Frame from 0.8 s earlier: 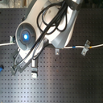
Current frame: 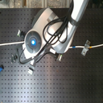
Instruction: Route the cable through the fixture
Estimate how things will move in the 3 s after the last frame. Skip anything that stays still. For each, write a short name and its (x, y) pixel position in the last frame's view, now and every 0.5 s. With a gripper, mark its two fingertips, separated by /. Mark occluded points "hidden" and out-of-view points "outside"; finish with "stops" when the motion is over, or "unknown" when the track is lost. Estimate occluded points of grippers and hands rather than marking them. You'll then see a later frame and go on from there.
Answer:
white cable: (51, 45) (51, 45) (51, 45) (51, 44) (51, 43) (50, 42) (50, 40)
robot's right gripper: (41, 46)/(42, 46) (38, 46)/(38, 45) (32, 42)/(33, 42) (35, 46)/(36, 46) (35, 45)/(36, 45) (32, 44)/(33, 44) (32, 39)/(32, 40)

